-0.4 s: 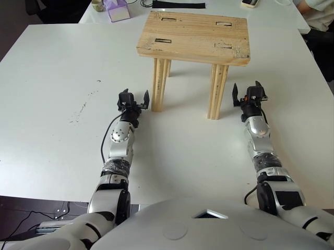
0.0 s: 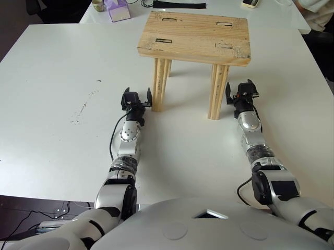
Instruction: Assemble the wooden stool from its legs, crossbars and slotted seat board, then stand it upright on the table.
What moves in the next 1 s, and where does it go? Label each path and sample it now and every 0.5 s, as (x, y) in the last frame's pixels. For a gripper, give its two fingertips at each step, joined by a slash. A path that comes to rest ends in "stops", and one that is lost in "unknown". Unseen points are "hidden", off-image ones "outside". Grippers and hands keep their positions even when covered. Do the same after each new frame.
right gripper: (228, 81)/(248, 79) (233, 82)/(253, 85) (228, 85)/(244, 83)

